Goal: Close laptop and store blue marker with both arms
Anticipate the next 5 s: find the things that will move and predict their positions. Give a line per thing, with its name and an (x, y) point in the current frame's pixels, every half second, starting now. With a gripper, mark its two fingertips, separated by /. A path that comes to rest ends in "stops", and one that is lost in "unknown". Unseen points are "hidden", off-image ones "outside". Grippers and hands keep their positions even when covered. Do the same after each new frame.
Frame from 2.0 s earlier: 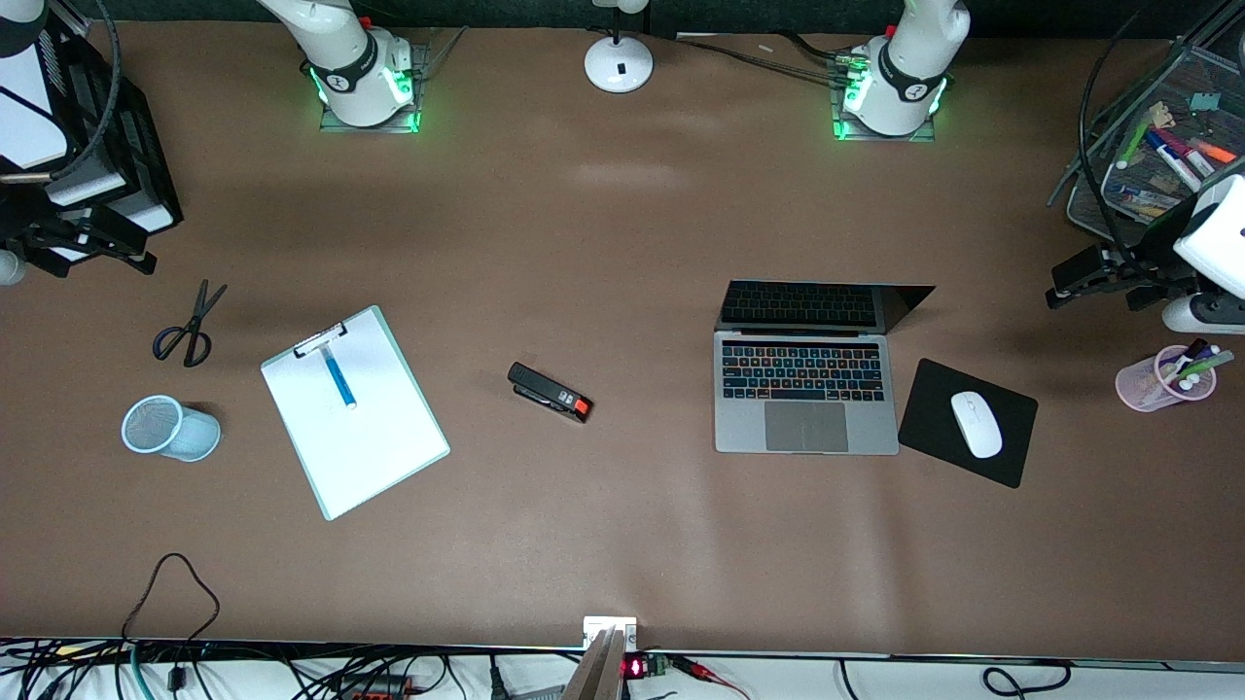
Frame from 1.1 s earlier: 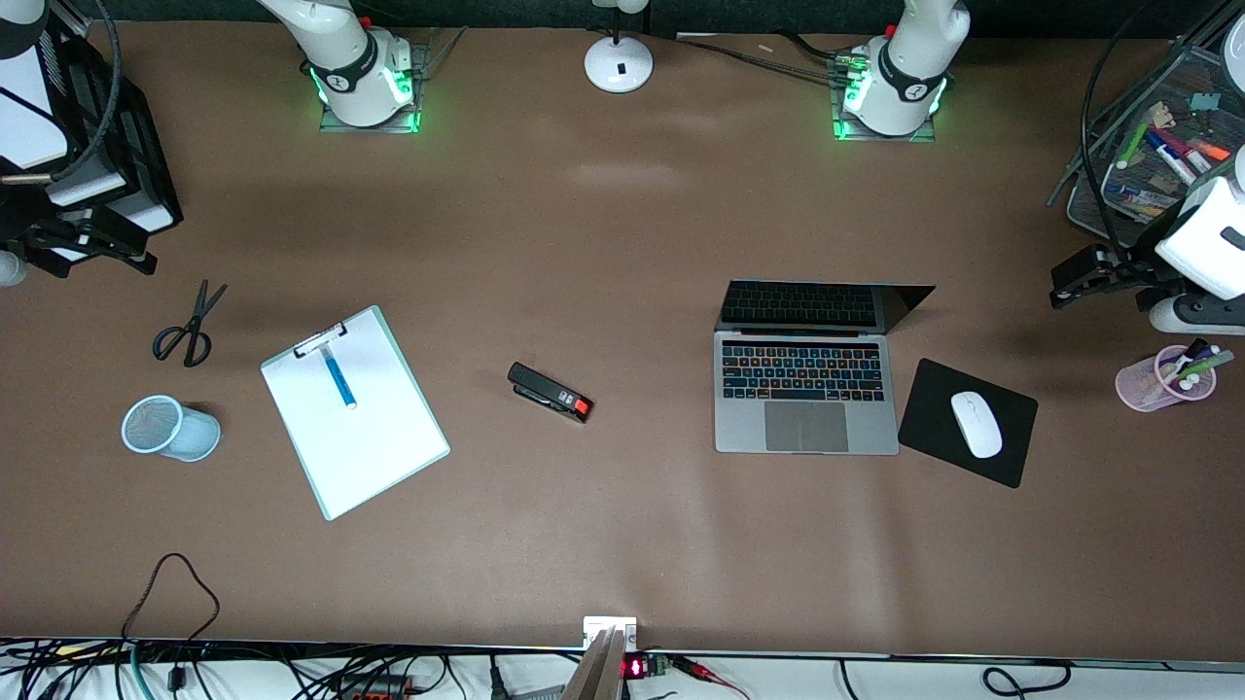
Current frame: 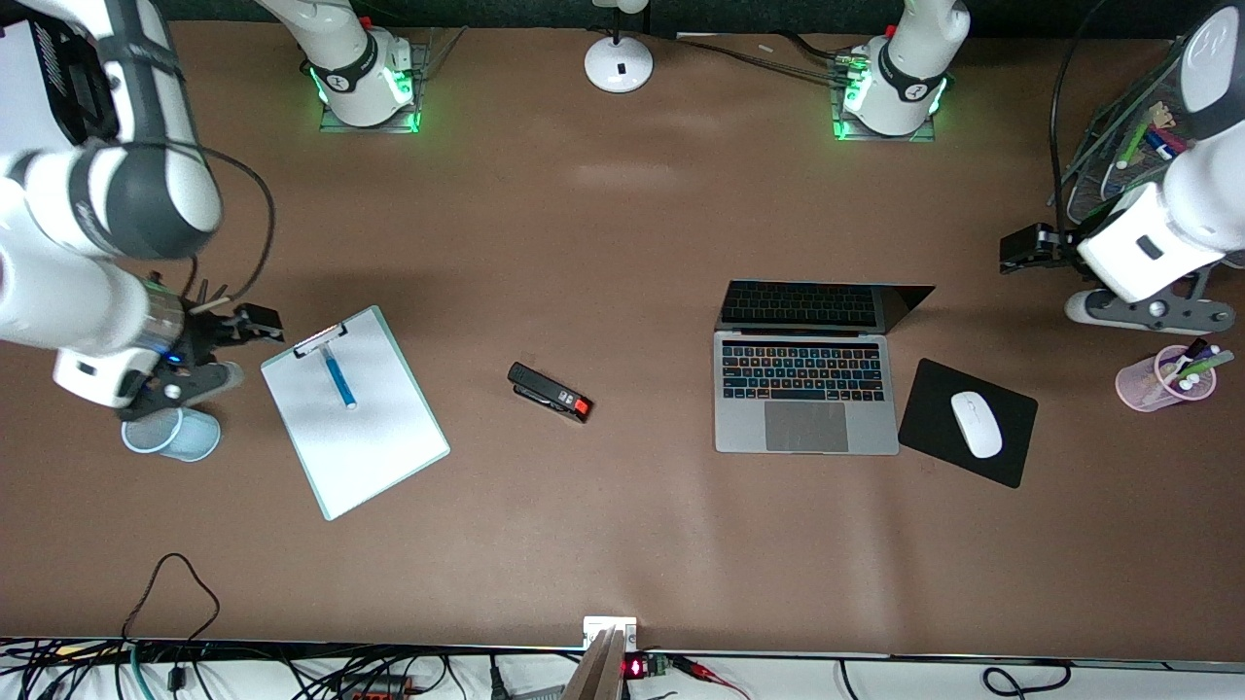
blue marker: (337, 375) (337, 375) (337, 375) (337, 375) (337, 375) (337, 375) (337, 375) (334, 377) (314, 387) (246, 397) (178, 402)
robot's left gripper: (1005, 267)/(1082, 274) (968, 270)/(1040, 280) (923, 264)/(994, 276) (896, 237)/(961, 248) (881, 219)/(919, 223) (866, 218)/(867, 218) (824, 232)/(825, 232) (816, 247)/(816, 247) (827, 268)/(828, 268) (821, 291)/(821, 291) (830, 323)/(830, 323)
robot's right gripper: (214, 361)/(274, 337) (268, 407)/(312, 381) (305, 407)/(330, 390) (322, 412)/(342, 398) (337, 411)/(354, 399) (339, 409)/(355, 397) (342, 407)/(353, 399) (344, 406)/(353, 400) (327, 419)/(336, 413) (259, 422)/(269, 414) (193, 416)/(200, 405)

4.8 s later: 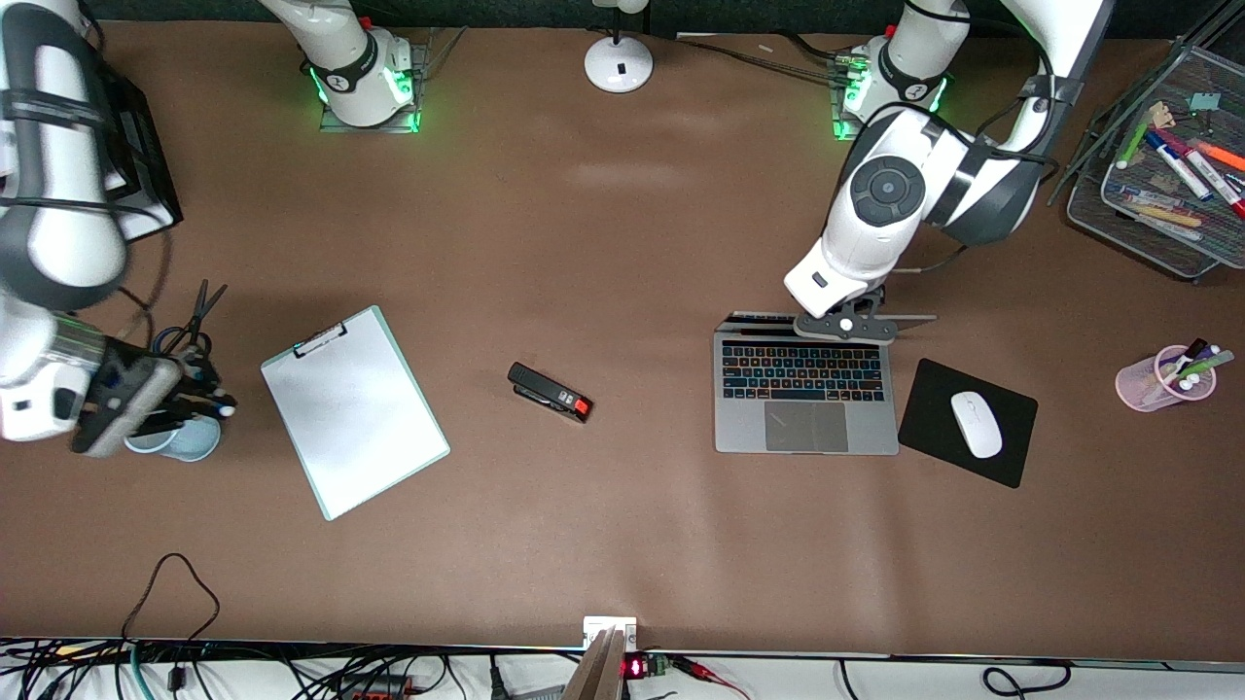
blue marker: (196, 402) (137, 402) (105, 400) (116, 400) (132, 402) (167, 421) stops
robot's left gripper: (826, 312)/(827, 312) (828, 342)/(829, 342) (833, 373)/(833, 373) (828, 396)/(829, 396) (819, 417)/(820, 417) (815, 427)/(816, 427) (818, 431)/(819, 431) (852, 400)/(852, 400) (885, 355)/(886, 355) (931, 324)/(932, 324) (1011, 274)/(1017, 275)
robot's right gripper: (221, 414)/(229, 404) (144, 421)/(152, 409) (129, 417)/(136, 405) (152, 416)/(158, 405) (159, 416)/(165, 405) (128, 433)/(158, 385) (85, 438)/(123, 378) (107, 412)/(150, 357) (128, 383)/(181, 339) (145, 350)/(203, 318) (135, 315)/(205, 298)

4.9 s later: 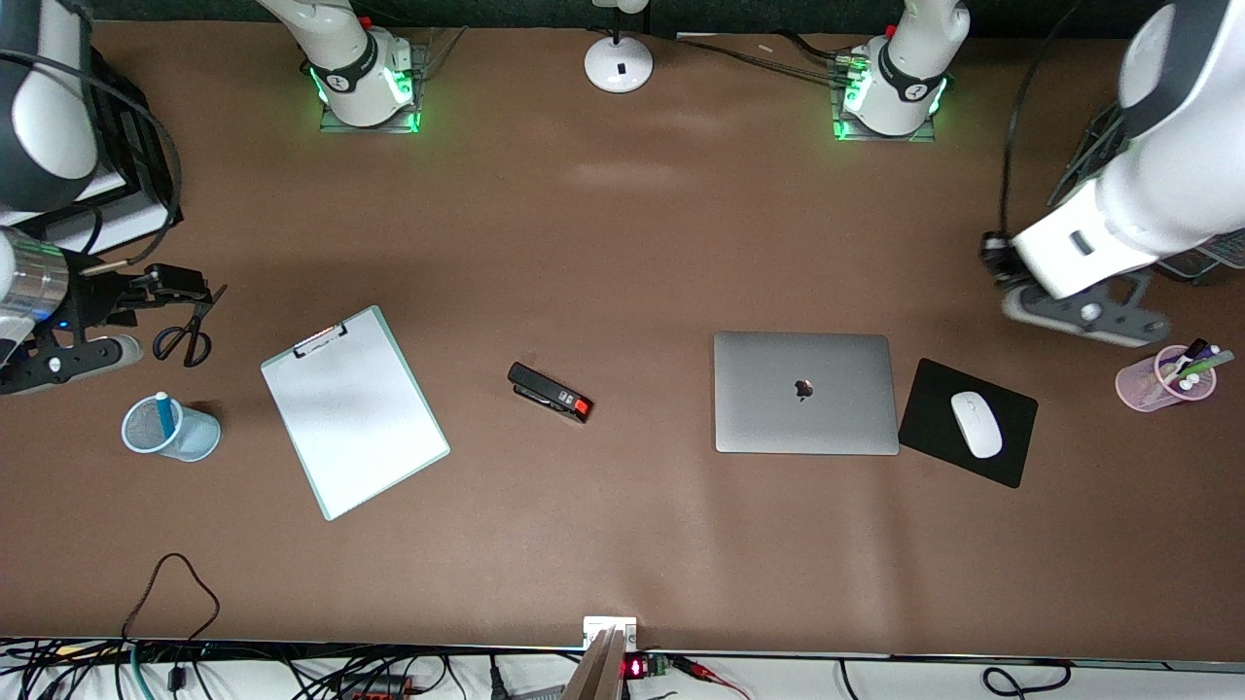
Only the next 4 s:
robot's left gripper: (998, 282)/(1001, 283) (1019, 251)/(1057, 257) (1039, 250)/(1118, 257) (1021, 250)/(1100, 257) (1025, 251)/(1105, 257) (1014, 249)/(1090, 256) stops
robot's right gripper: (136, 318)/(205, 298) (116, 309)/(189, 297) (30, 278)/(111, 277) (59, 270)/(138, 275) (58, 252)/(137, 257) (58, 257)/(136, 261) (68, 257)/(146, 260) stops

